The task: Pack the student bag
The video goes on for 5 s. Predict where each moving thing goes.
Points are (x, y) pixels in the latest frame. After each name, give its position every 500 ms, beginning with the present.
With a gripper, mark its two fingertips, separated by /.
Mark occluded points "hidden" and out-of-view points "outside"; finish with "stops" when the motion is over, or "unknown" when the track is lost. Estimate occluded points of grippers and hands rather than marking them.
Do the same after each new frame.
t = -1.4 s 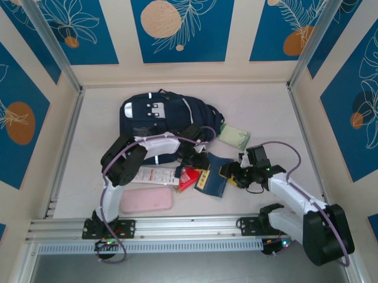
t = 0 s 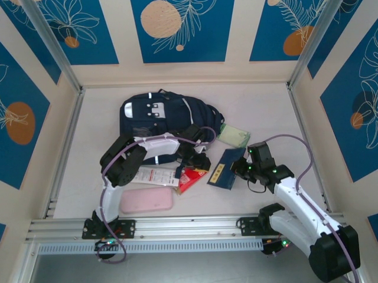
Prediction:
blue book with yellow label: (227, 169) (220, 160) (214, 151) (210, 148) (209, 152) (201, 144) (184, 124) (185, 122) (206, 129) (228, 137) (233, 147)
robot's left gripper: (204, 171)/(208, 171) (192, 149)/(204, 151) (190, 145)/(201, 148) (196, 143)/(198, 147) (198, 146)/(198, 147) (192, 140)/(192, 140) (171, 123)/(172, 123) (171, 122)/(171, 122) (172, 124)/(173, 123) (175, 124)/(191, 120) (184, 116)/(198, 114)
robot's right gripper: (233, 168)/(234, 168) (228, 153)/(230, 153) (221, 145)/(221, 144) (220, 151)/(220, 150) (220, 153)/(220, 153) (221, 153)/(223, 149) (212, 139)/(215, 141) (193, 134)/(195, 135) (195, 133)/(196, 133) (231, 148)/(232, 148) (237, 163)/(238, 164)

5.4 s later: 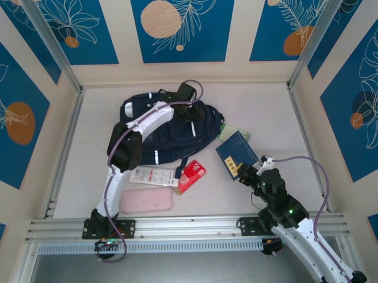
navy backpack: (168, 127) (171, 129) (174, 130) (177, 132) (178, 132) (178, 132) (178, 131) (177, 127) (171, 116) (161, 116) (162, 117)
blue book with yellow label: (237, 155) (230, 150) (223, 144) (216, 139) (206, 136) hidden hidden hidden hidden hidden hidden
robot's left gripper: (190, 119)/(200, 118) (195, 116)/(195, 116) (184, 110)/(184, 110) (180, 111)/(180, 111) (182, 111)/(182, 111) (183, 110)/(183, 110) (182, 108)/(182, 108) (177, 102)/(177, 102) (164, 84)/(164, 84) (157, 83)/(166, 80) (164, 118)/(174, 116)
robot's right gripper: (240, 164)/(241, 165) (239, 164)/(241, 164) (238, 149)/(239, 149) (221, 144)/(222, 145) (210, 141)/(211, 142) (190, 138)/(191, 139) (167, 132)/(169, 134) (175, 128)/(184, 133) (207, 130)/(216, 133) (224, 138)/(235, 144) (234, 121)/(246, 128)

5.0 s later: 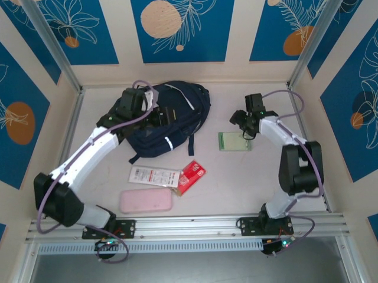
light green notepad: (234, 141) (234, 142) (225, 153) (220, 159) (219, 160) (219, 161) (219, 160) (222, 160) (226, 156) (224, 151) (219, 145)
robot's left gripper: (164, 119)/(174, 116) (162, 135)/(173, 135) (163, 135)/(173, 134) (184, 145)/(195, 145) (201, 145)/(212, 147) (202, 153)/(213, 154) (205, 153)/(215, 153) (211, 152)/(219, 149) (221, 145)/(225, 142) (219, 154)/(220, 153) (215, 143)/(217, 143)
robot's right gripper: (235, 121)/(246, 128) (236, 127)/(249, 132) (227, 142)/(239, 145) (226, 152)/(240, 154) (234, 154)/(242, 159) (230, 162)/(234, 164) (232, 164)/(232, 165) (232, 163)/(232, 164) (234, 162)/(234, 162) (234, 162)/(234, 162) (230, 151)/(243, 160)

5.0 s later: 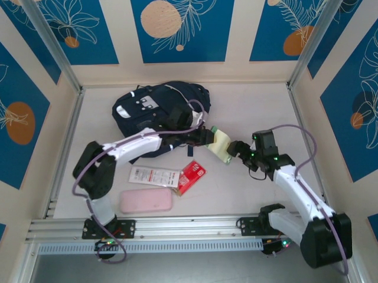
navy backpack: (162, 117) (162, 117) (162, 117) (162, 117) (162, 117) (162, 117) (162, 117) (162, 118) (166, 119) (181, 118) (188, 123)
light green notepad: (219, 145) (211, 144) (208, 141) (210, 139) (214, 141) (226, 144) (233, 145) (232, 147) (238, 147) (241, 141) (237, 139)
robot's left gripper: (214, 142)/(216, 142) (201, 143)/(203, 142) (198, 138)/(199, 138) (199, 137)/(200, 136) (197, 138)/(199, 137) (182, 124)/(192, 121) (177, 98)/(185, 93) (184, 102)/(189, 98) (194, 105)/(194, 105) (204, 101)/(204, 101) (192, 102)/(192, 102)
robot's right gripper: (230, 149)/(243, 159) (225, 135)/(231, 141) (220, 139)/(224, 144) (220, 144)/(221, 145) (221, 145)/(221, 145) (236, 147)/(238, 148) (240, 150)/(241, 151) (240, 151)/(241, 152) (244, 151)/(246, 152) (248, 147)/(250, 148) (246, 144)/(247, 145)

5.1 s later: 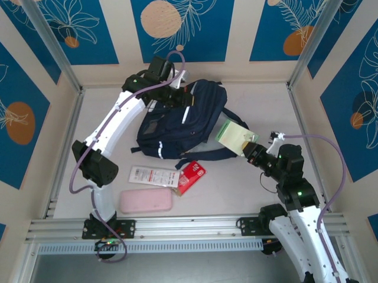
light green notepad: (237, 139) (222, 137) hidden hidden hidden hidden hidden hidden hidden hidden hidden
robot's left gripper: (192, 102)/(192, 102) (193, 101)/(193, 101) (195, 102)/(195, 102) (196, 100)/(196, 100) (191, 95)/(191, 95) (185, 92)/(185, 92) (189, 94)/(192, 93) (170, 100)/(179, 97) (132, 146)/(146, 141) (126, 147)/(142, 144) (125, 148)/(141, 144)
robot's right gripper: (244, 144)/(246, 145) (228, 140)/(230, 142) (205, 129)/(206, 131) (179, 118)/(183, 124) (197, 112)/(203, 121) (217, 129)/(227, 135) (220, 146)/(230, 150) (213, 156)/(225, 157) (192, 172)/(201, 162) (171, 204)/(169, 181) (165, 211)/(162, 189)

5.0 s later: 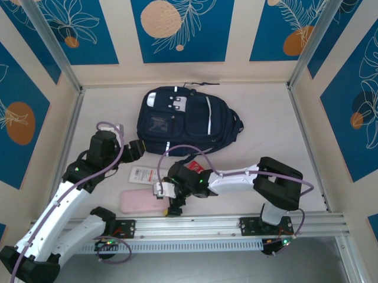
pink pencil case: (146, 200) (145, 199) (150, 194) (169, 161) (177, 152) (181, 149) (181, 150) (182, 147) (181, 141) (180, 133) (180, 131)
robot's left gripper: (125, 148)/(141, 144) (125, 148)/(141, 144) (126, 148)/(142, 144) (126, 144)/(144, 139) (153, 142)/(162, 134) (163, 140)/(167, 134) (165, 139)/(167, 135) (164, 137)/(166, 133) (164, 131)/(165, 126) (159, 125)/(160, 120) (159, 123)/(160, 119)
robot's right gripper: (165, 211)/(162, 189) (163, 208)/(163, 187) (168, 204)/(169, 185) (181, 179)/(190, 163) (187, 173)/(198, 158) (187, 171)/(199, 157) (188, 171)/(199, 158) (197, 166)/(210, 150) (215, 140)/(227, 141) (202, 133)/(204, 146) (198, 130)/(197, 139)

